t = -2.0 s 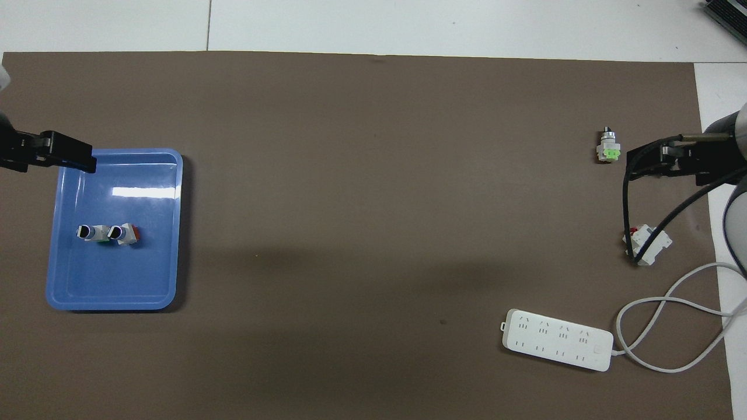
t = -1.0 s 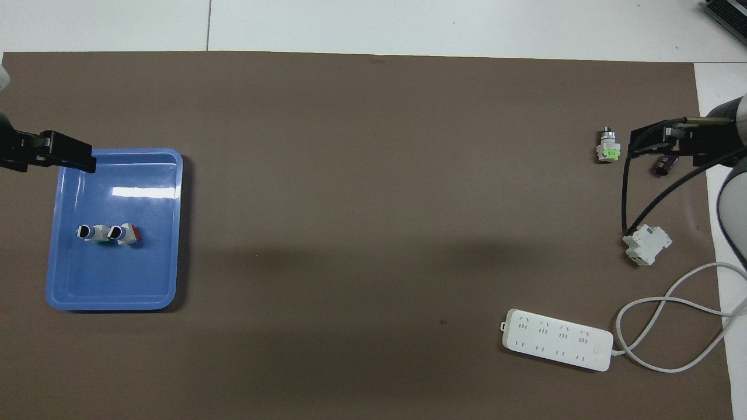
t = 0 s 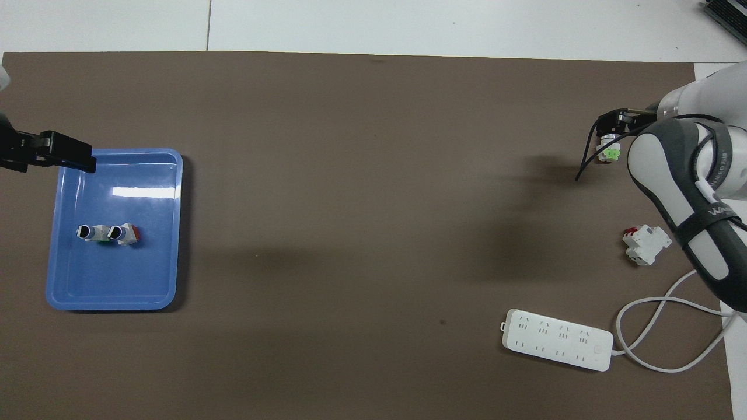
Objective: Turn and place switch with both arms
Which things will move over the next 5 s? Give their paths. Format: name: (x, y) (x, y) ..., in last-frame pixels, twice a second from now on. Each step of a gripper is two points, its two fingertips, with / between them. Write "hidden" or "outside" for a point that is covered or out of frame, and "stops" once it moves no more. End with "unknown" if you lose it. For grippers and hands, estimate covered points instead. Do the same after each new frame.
white and green rotary switch: (608, 146) (608, 146) (608, 146) (599, 138) (560, 129) (507, 139) (443, 161) (396, 182) (360, 204) (338, 220) (331, 219)
robot's left gripper: (89, 165)/(24, 164) (89, 165)/(24, 164) (89, 165)/(24, 164) (89, 165)/(24, 164) (89, 165)/(25, 164) (81, 175)/(18, 177) (103, 195)/(54, 207) (151, 180)/(123, 210) (176, 168)/(160, 207) (252, 164)/(243, 203) (277, 173)/(272, 202)
robot's right gripper: (644, 140)/(601, 131) (634, 148)/(595, 141) (617, 153)/(593, 149) (603, 145)/(585, 143) (568, 138)/(549, 139) (521, 147)/(500, 155) (458, 163)/(442, 179) (416, 175)/(404, 197) (369, 201)/(361, 225) (359, 208)/(353, 233) (350, 205)/(347, 231)

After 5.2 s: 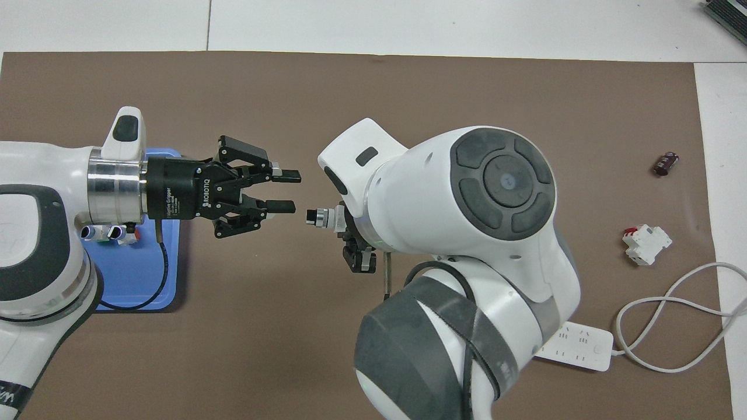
robot's left gripper: (297, 176)/(292, 204) (314, 181)/(310, 204) (294, 177)/(292, 200) (292, 187)/(289, 208) (300, 198)/(297, 217) (314, 211)/(310, 227) (314, 213)/(311, 225) (313, 217)/(311, 222) (313, 216)/(312, 222) (317, 215)/(316, 220) (323, 209)/(323, 215)

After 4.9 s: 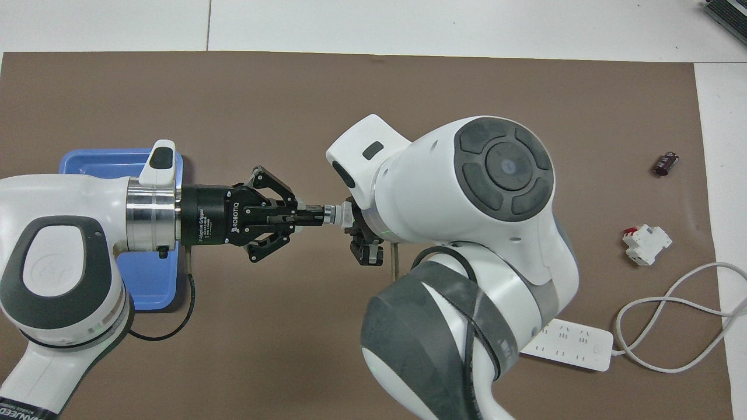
white and green rotary switch: (336, 215) (339, 210) (339, 207) (338, 200) (333, 188) (289, 180) (199, 179) (128, 185) (98, 171) (87, 167) (100, 179)
robot's left gripper: (321, 210)/(321, 217) (325, 206)/(325, 212) (323, 202)/(323, 208) (322, 196)/(323, 202) (317, 185)/(319, 191) (272, 174)/(272, 181) (180, 173)/(178, 178) (112, 177)/(108, 181) (80, 167)/(75, 168) (74, 165)/(69, 166) (87, 176)/(82, 177)
robot's right gripper: (353, 202)/(352, 228) (357, 199)/(356, 224) (355, 195)/(354, 221) (347, 187)/(346, 231) (343, 186)/(343, 247) (413, 172)/(407, 234) (467, 165)/(435, 216) (551, 142)/(498, 171) (634, 147)/(570, 156) (688, 191)/(617, 194) (697, 201)/(628, 200)

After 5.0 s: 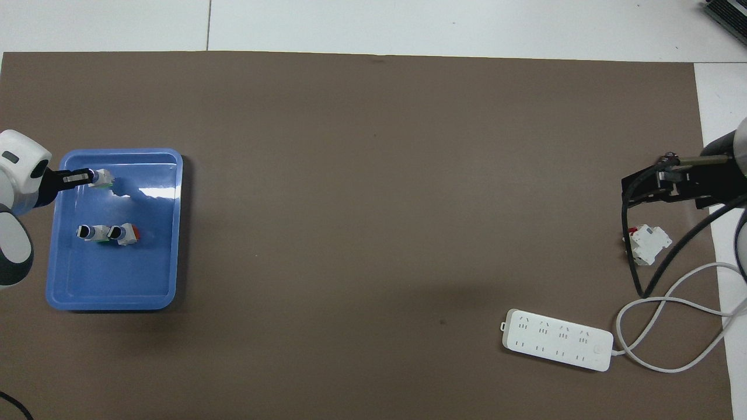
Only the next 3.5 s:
robot's left gripper: (86, 175)/(81, 176) (96, 177)/(79, 180) (81, 152)/(55, 154) (80, 157)/(47, 154) (82, 158)/(37, 152) (90, 138)/(26, 130) (83, 143)/(19, 135) (83, 155)/(18, 147)
robot's right gripper: (697, 201)/(628, 200) (704, 192)/(637, 188) (703, 192)/(636, 188) (695, 179)/(630, 174) (691, 181)/(626, 177) stops

